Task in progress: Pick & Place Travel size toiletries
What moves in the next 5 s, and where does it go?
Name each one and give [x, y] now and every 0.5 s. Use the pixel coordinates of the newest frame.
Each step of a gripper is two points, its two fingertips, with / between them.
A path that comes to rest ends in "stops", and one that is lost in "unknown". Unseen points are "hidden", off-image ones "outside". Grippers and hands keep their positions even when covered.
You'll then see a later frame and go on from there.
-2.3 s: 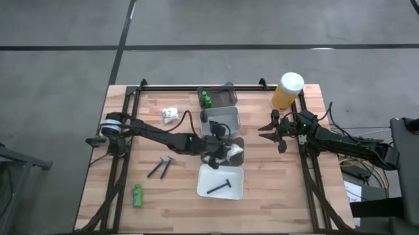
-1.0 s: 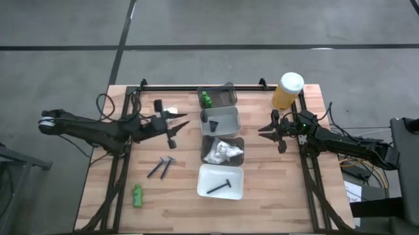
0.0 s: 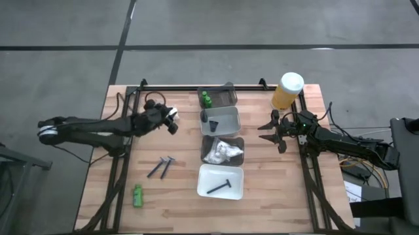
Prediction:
white plastic-wrapped packet: [170, 115] hidden hidden hidden hidden [172, 106] [174, 102] [186, 108] [195, 112] [206, 120] [217, 133]
robot's left gripper: [173, 107]/[176, 111] [172, 110]/[175, 114] [172, 111]/[175, 115] [174, 113]/[174, 113] [175, 109]/[175, 109] [174, 105]/[174, 105] [175, 103]/[175, 103] [185, 107]/[186, 108] [192, 112]/[192, 113] [201, 116]/[201, 116] [216, 135]/[216, 136]

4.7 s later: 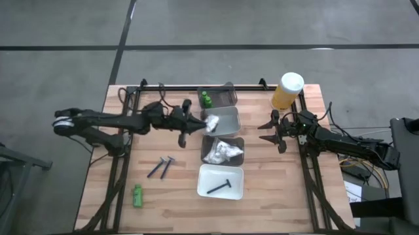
white plastic-wrapped packet: [211, 123] [221, 140] [222, 146] [221, 144] [221, 145] [220, 146] [218, 146] stops
robot's left gripper: [208, 124]/[208, 124] [218, 140]/[218, 141] [219, 146]/[219, 146] [219, 146]/[219, 147] [218, 148]/[218, 148] [219, 150]/[219, 150] [218, 148]/[218, 149] [218, 146]/[218, 151] [213, 143]/[212, 150] [195, 143]/[194, 149] [184, 156]/[184, 161]

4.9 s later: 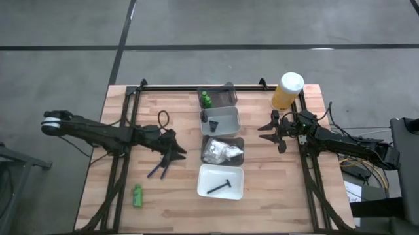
robot's left gripper: [187, 152]/[186, 157] [174, 162]/[174, 167] [158, 163]/[159, 167] [156, 161]/[158, 165] [162, 161]/[162, 166] [169, 162]/[167, 166] [165, 161]/[163, 162] [166, 159]/[164, 160] [163, 161]/[161, 162] [162, 162]/[160, 163] [158, 166]/[155, 166]

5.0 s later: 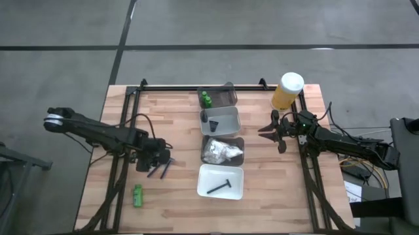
dark blue razor: [156, 168] [156, 168] [156, 168] [156, 168] [156, 169] [159, 169] [167, 170] [175, 169] [186, 171] [198, 167] [206, 162]
robot's left gripper: [158, 166]/[155, 166] [157, 170]/[155, 169] [157, 169]/[153, 169] [157, 170]/[152, 168] [157, 172]/[153, 170] [158, 167]/[156, 166] [162, 165]/[160, 165] [177, 165]/[175, 167] [190, 170]/[189, 172] [203, 165]/[202, 167] [209, 159]/[209, 162]

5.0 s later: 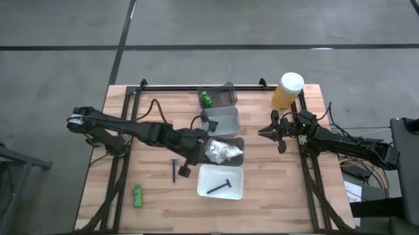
dark blue razor: [206, 162] [209, 161] [219, 161] [222, 169] [225, 177] [222, 178] [219, 178] stops
robot's left gripper: [209, 159]/[209, 162] [213, 157]/[212, 160] [222, 160]/[222, 162] [228, 174]/[227, 176] [227, 176]/[226, 179] [222, 176]/[222, 178] [219, 175]/[219, 178] stops

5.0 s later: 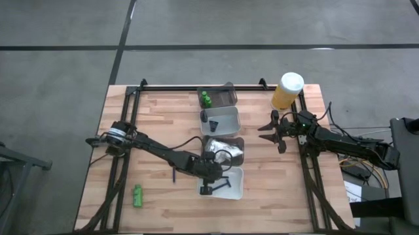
robot's left gripper: [218, 175]/[218, 178] [219, 172]/[219, 180] [223, 175]/[222, 182] [222, 173]/[221, 180] [216, 164]/[215, 173] [209, 160]/[209, 168] [190, 156]/[192, 164] [174, 158]/[176, 165] [176, 163]/[175, 170] [179, 157]/[174, 162] [175, 166]/[169, 169]

